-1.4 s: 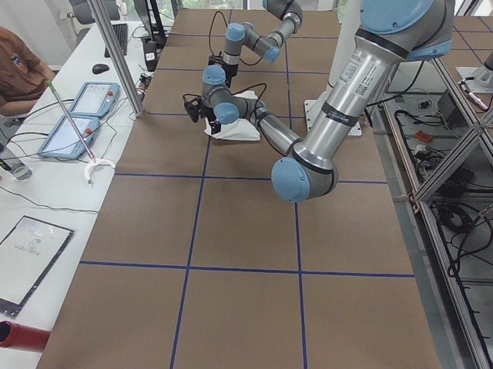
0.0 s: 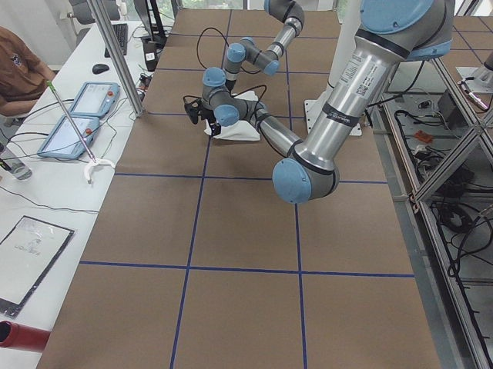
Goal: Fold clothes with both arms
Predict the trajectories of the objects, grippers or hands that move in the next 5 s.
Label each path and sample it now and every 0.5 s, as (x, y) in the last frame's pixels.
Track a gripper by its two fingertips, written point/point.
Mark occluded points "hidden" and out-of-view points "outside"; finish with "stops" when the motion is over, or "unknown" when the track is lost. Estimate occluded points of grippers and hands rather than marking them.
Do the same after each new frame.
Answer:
robot's left gripper: (213, 135)/(204, 120) (214, 133)/(205, 118) (215, 129)/(208, 113) (205, 147)/(204, 129) (180, 188)/(188, 170) (188, 242)/(201, 221) (194, 256)/(204, 231) (204, 263)/(211, 237) (213, 264)/(218, 238) stops
robot's right gripper: (226, 108)/(220, 97) (213, 92)/(207, 80) (204, 72)/(199, 62) (205, 43)/(201, 34) (218, 20)/(213, 12) (231, 13)/(227, 7) (233, 10)/(229, 3) (236, 10)/(234, 5) (237, 9)/(237, 4) (244, 7)/(245, 1) (248, 5)/outside

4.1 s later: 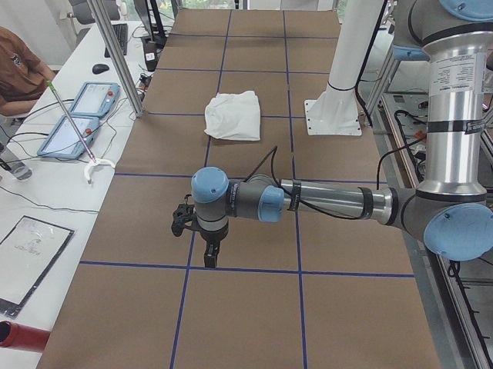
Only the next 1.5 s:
robot's right gripper: (238, 9)/(239, 4) (247, 6)/(247, 0) stops

